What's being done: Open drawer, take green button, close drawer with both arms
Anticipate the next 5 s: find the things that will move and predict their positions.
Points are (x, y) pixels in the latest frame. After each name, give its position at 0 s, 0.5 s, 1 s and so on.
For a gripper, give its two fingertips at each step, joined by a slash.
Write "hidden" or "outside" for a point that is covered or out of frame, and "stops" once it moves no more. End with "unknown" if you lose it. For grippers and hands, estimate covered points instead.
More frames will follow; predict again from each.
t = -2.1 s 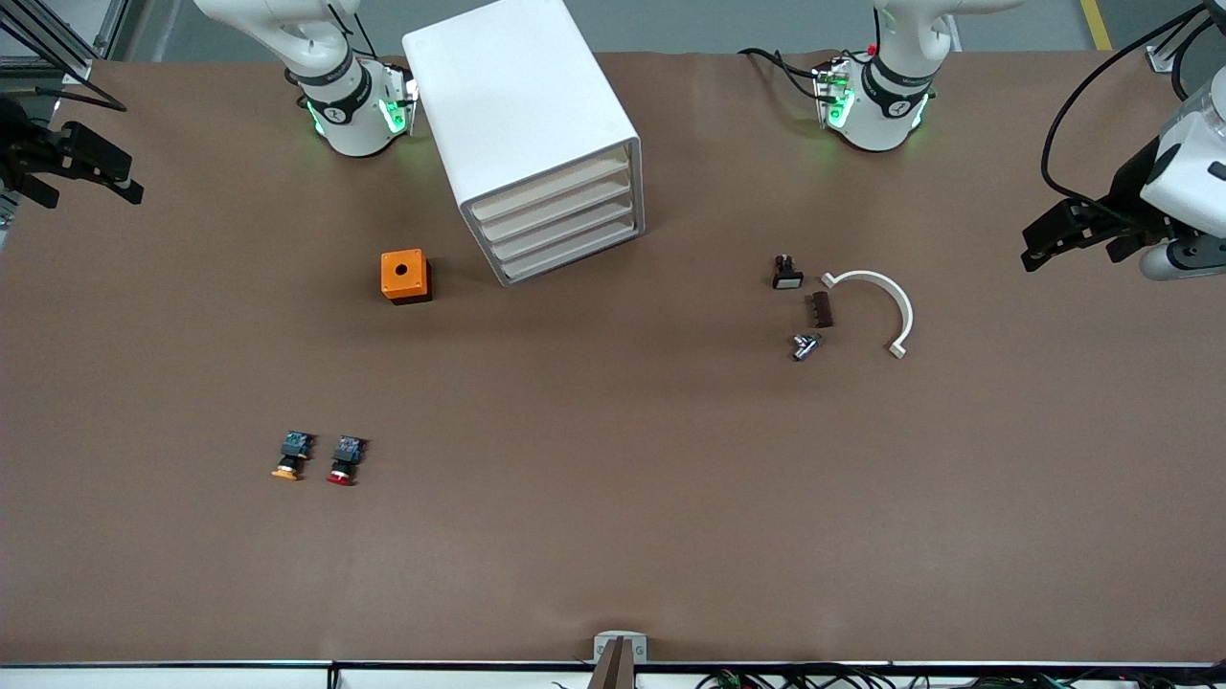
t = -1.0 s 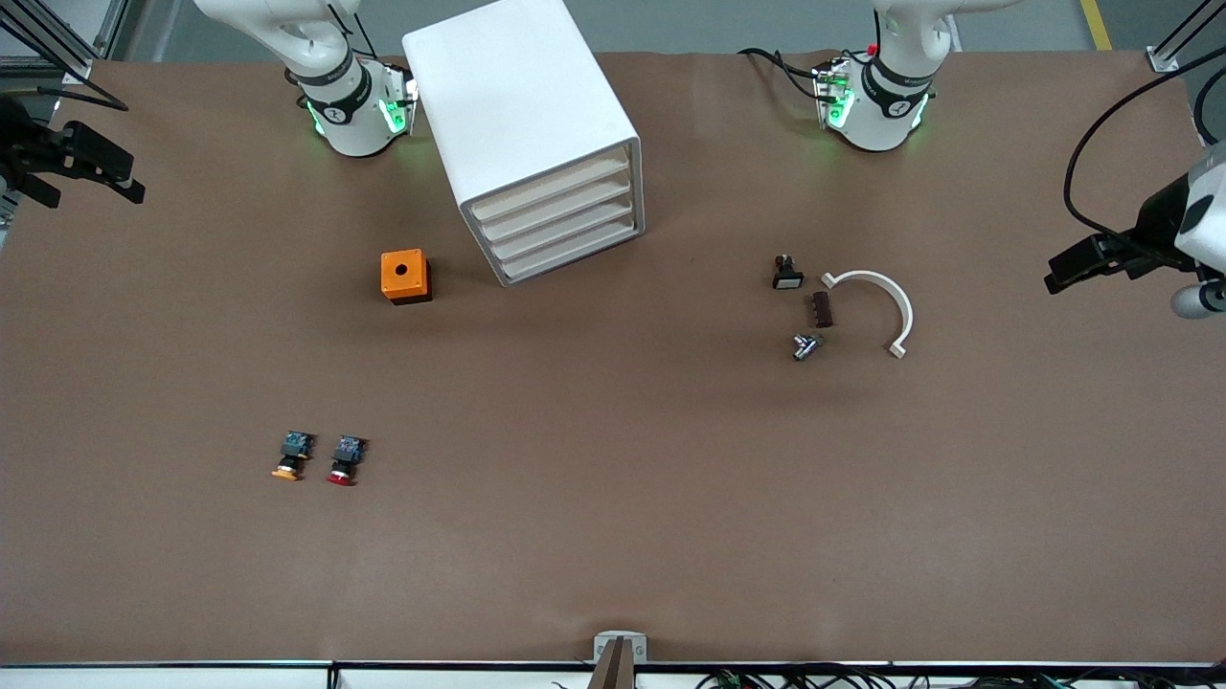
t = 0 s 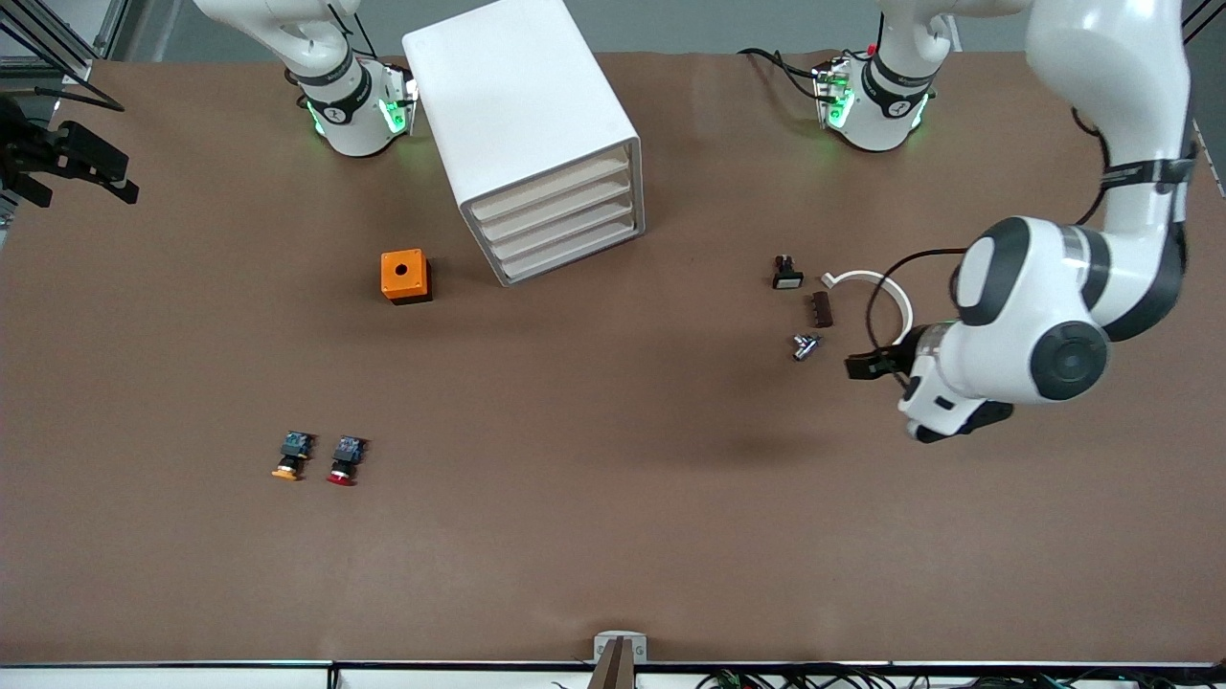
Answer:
white drawer: (542, 178) (542, 178) (542, 178) (542, 178) (542, 178) (542, 178) (542, 178) (548, 190) (553, 201) (565, 223) (576, 247)
green button: hidden hidden hidden hidden hidden hidden hidden hidden (596, 226) (606, 242) (618, 264)
robot's left gripper: (850, 361)/(905, 343) (737, 348)/(769, 301) (671, 315)/(683, 265) (636, 286)/(635, 247) (614, 256)/(610, 230) (600, 228)/(596, 208) (596, 211)/(595, 201) (596, 199)/(596, 196) (608, 220)/(607, 218) (625, 250)/(625, 248) (639, 276)/(639, 273)
robot's right gripper: (52, 200)/(133, 196) (60, 200)/(139, 196) (62, 200)/(140, 196) (58, 199)/(137, 194) (50, 198)/(130, 194) (69, 235)/(142, 234) (98, 293)/(163, 297) (154, 302)/(214, 324) (290, 288)/(339, 326) (459, 269)/(496, 311) (539, 246)/(573, 286)

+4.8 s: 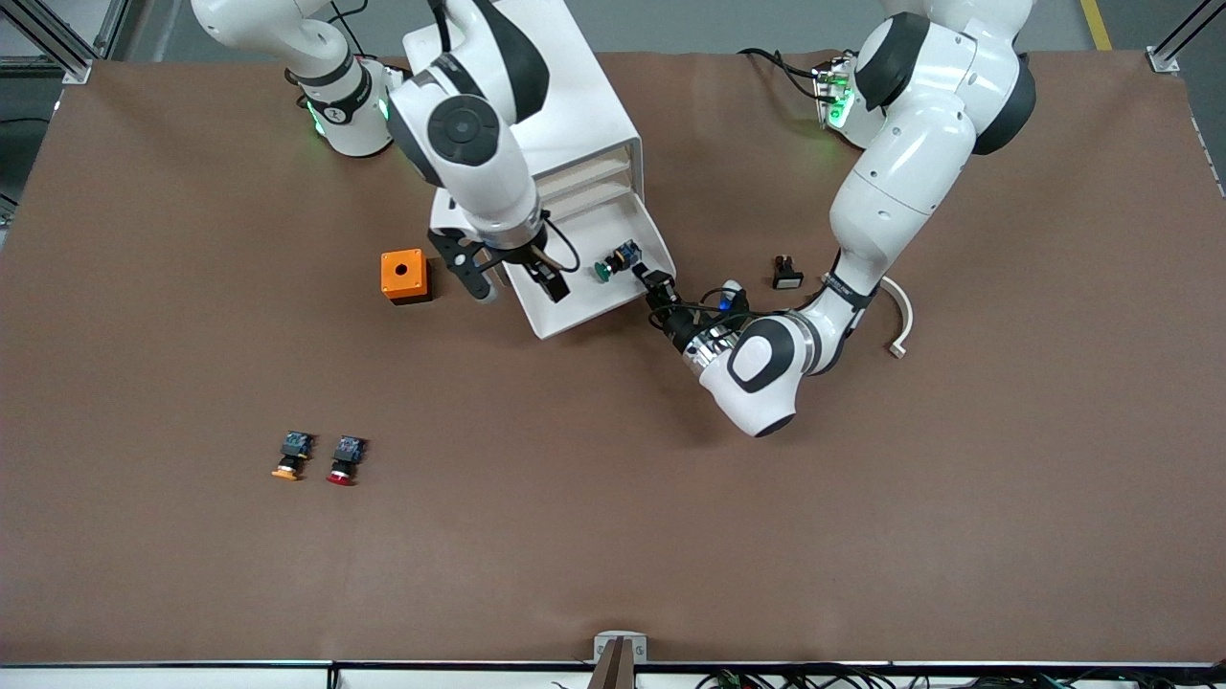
green button: (617, 260) (621, 270) (621, 273) (621, 274) (622, 275) (623, 276) (594, 313) (466, 408) (403, 447) (398, 464) (391, 474)
robot's left gripper: (636, 268)/(635, 266) (643, 291)/(642, 278) (646, 321)/(656, 282) (653, 352)/(680, 308) (663, 394)/(697, 357) (685, 439)/(725, 407) (677, 451)/(721, 425) (669, 445)/(713, 418) (620, 408)/(665, 382) (579, 365)/(625, 342) (575, 335)/(619, 313)
robot's right gripper: (520, 252)/(554, 293) (571, 244)/(604, 283) (602, 250)/(632, 289) (612, 246)/(642, 283) (615, 246)/(641, 279) (629, 260)/(640, 273) (595, 300)/(610, 312) (469, 385)/(487, 394) (398, 422)/(416, 428) (396, 441)/(413, 444) (386, 454)/(403, 456)

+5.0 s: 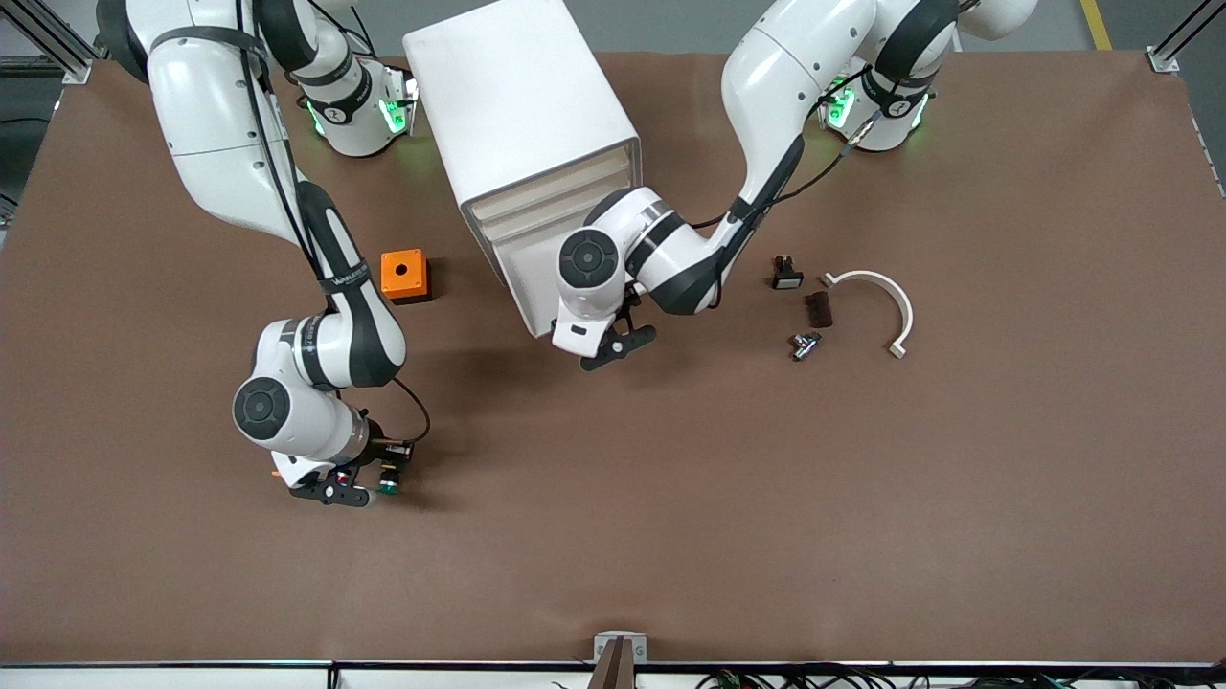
white drawer: (573, 241) (555, 208) (545, 186) stops
robot's left gripper: (574, 334)/(618, 312) (554, 304)/(596, 279) (537, 281)/(577, 254) (529, 267)/(568, 239) (529, 270)/(568, 241) (542, 308)/(586, 280) (640, 372)/(685, 333) (833, 368)/(887, 337) (954, 350)/(1021, 335) (1020, 331)/(1091, 322) (1020, 306)/(1092, 301)
robot's right gripper: (386, 454)/(403, 456) (370, 454)/(404, 461) (324, 431)/(377, 439) (231, 387)/(294, 387) (142, 321)/(215, 321) (129, 292)/(204, 292) (85, 297)/(160, 296) (57, 276)/(136, 275) (38, 246)/(122, 243) (39, 239)/(122, 236) (27, 231)/(110, 230)

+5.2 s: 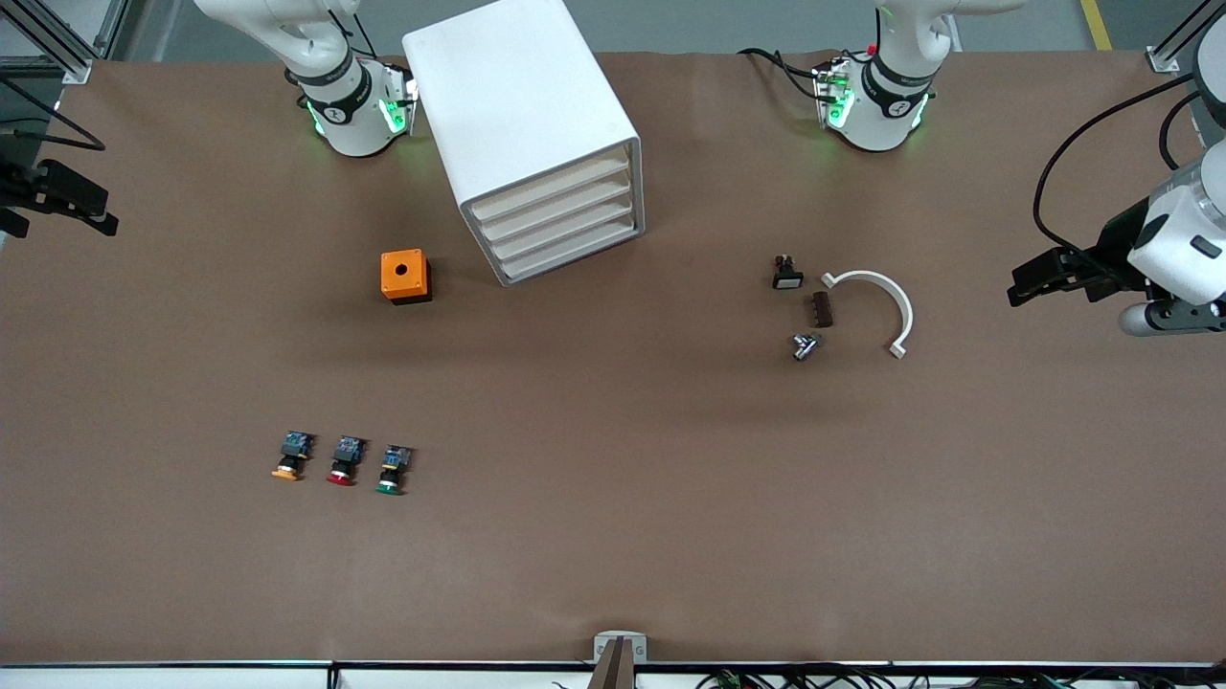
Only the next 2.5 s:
robot's left gripper: (1013, 300)/(1085, 296) (1025, 299)/(1097, 294) (1037, 280)/(1112, 276) (1044, 258)/(1119, 254) stops

